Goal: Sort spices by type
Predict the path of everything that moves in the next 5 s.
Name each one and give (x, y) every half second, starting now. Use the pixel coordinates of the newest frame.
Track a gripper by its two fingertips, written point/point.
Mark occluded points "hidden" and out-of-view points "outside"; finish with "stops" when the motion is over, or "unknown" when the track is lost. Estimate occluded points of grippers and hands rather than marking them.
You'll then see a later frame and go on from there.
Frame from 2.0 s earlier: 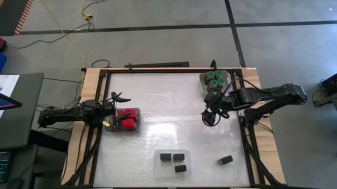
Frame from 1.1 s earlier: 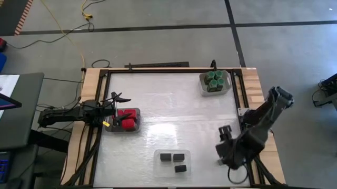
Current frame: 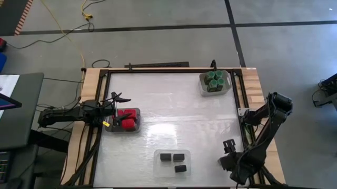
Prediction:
robot's right gripper: (229, 164)/(226, 154) (227, 164)/(225, 159) (217, 163)/(216, 158) (191, 160)/(191, 154) (172, 168)/(172, 162) (168, 172)/(168, 166) (167, 172)/(167, 167) (167, 173)/(167, 166) stops

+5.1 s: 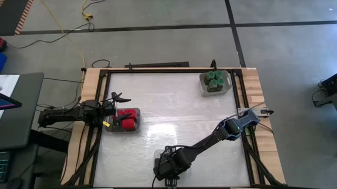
robot's right gripper: (166, 173)/(166, 164) (169, 166)/(169, 155) (182, 141)/(183, 131) (195, 132)/(197, 123) (203, 118)/(204, 111) (207, 113)/(208, 107) (210, 109)/(211, 102) (211, 108)/(211, 101) (211, 116)/(211, 108) stops

